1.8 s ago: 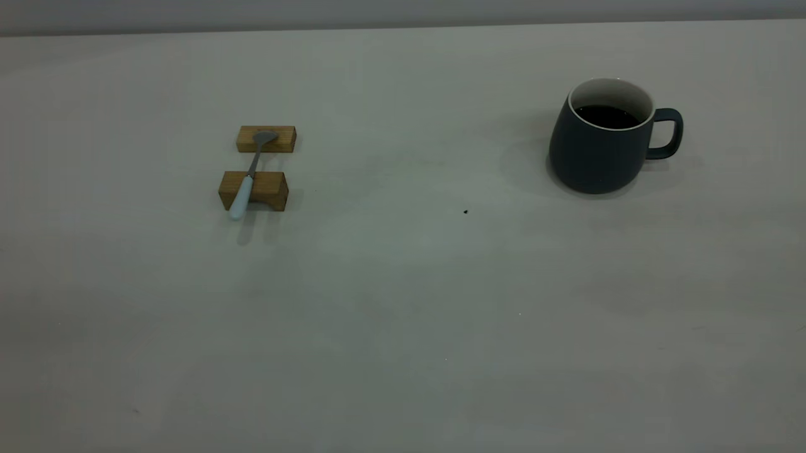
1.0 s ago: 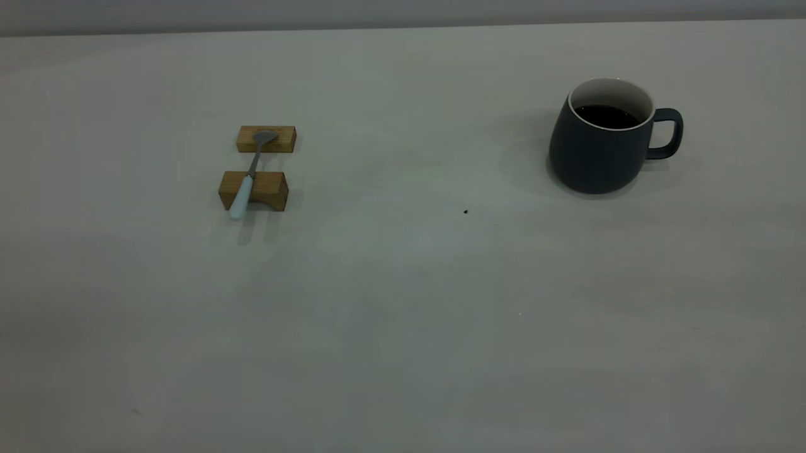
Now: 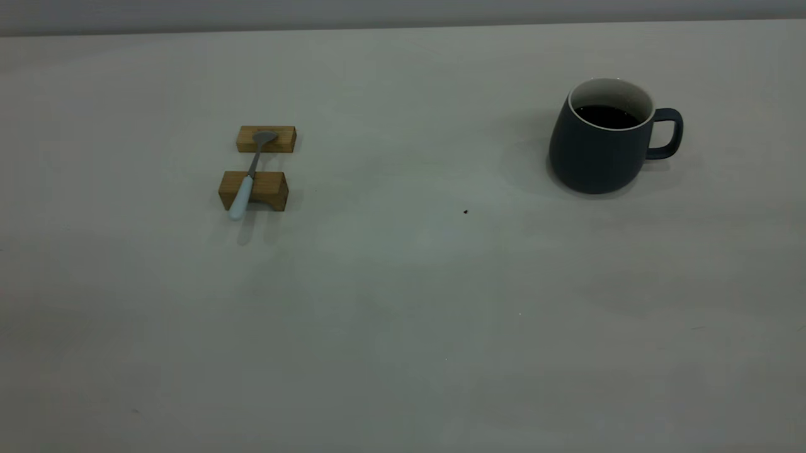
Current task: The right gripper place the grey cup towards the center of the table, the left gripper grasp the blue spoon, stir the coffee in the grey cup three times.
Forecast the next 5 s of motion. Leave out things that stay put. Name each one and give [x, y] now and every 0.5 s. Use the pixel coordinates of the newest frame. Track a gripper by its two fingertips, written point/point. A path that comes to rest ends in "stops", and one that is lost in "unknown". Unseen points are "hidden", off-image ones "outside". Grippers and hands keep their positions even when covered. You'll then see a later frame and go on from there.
dark grey cup of coffee: [609, 136] [609, 136] [609, 136] [609, 136] [609, 136] [586, 135] [542, 136] [444, 145] [435, 146] stops
robot's right gripper: outside outside outside [728, 95]/[739, 49] [702, 125]/[696, 82] [664, 147]/[659, 111] [588, 167]/[582, 133] [488, 170]/[482, 135] [508, 151]/[507, 119] outside outside

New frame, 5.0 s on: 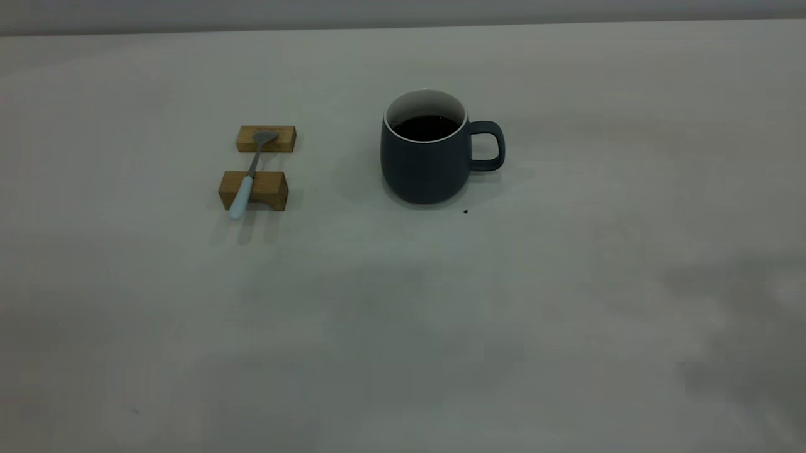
robot's left gripper: outside outside outside outside outside outside outside outside outside [85, 171]/[152, 166] [167, 189]/[224, 185]

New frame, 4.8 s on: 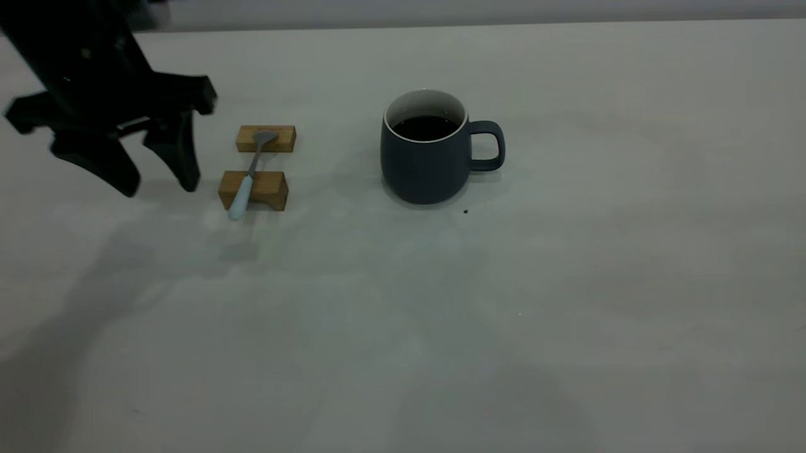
blue-handled spoon: [249, 177] [249, 177] [249, 177] [249, 177] [249, 177] [253, 157] [262, 111] [267, 86] hidden hidden [415, 96]
robot's left gripper: [132, 187]/[193, 182] [194, 191]/[249, 188] [203, 211]/[256, 209] [223, 217]/[270, 215] [229, 227]/[269, 225] [238, 229]/[255, 229] [239, 132]/[253, 129] [374, 70]/[386, 56] outside outside [493, 17]/[488, 10]

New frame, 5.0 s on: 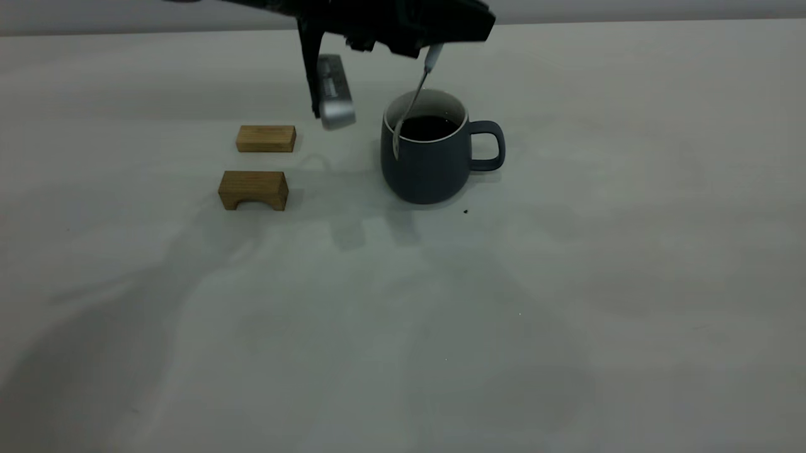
blue-handled spoon: [416, 96] [410, 102] [404, 108] [417, 115] [437, 120] [423, 123] [437, 128] [415, 119] [437, 125] [442, 121] [445, 116]
robot's left gripper: [490, 23]/[485, 17] outside [474, 55]/[470, 48] [470, 59]/[465, 53] [493, 70]/[490, 63] [462, 42]/[459, 36] [490, 87]/[488, 80] [462, 57]/[459, 51] [485, 80]/[482, 74] [466, 78]/[464, 71] [456, 74]/[450, 49]

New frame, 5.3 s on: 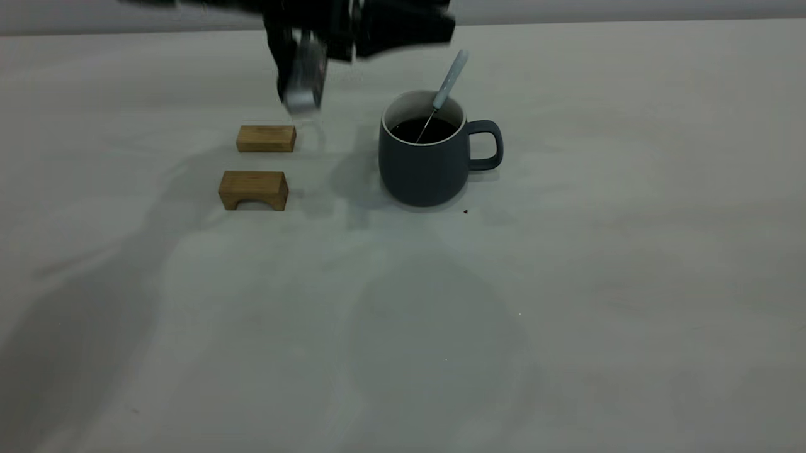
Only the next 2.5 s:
robot's left gripper: [450, 27]/outside outside outside outside outside outside

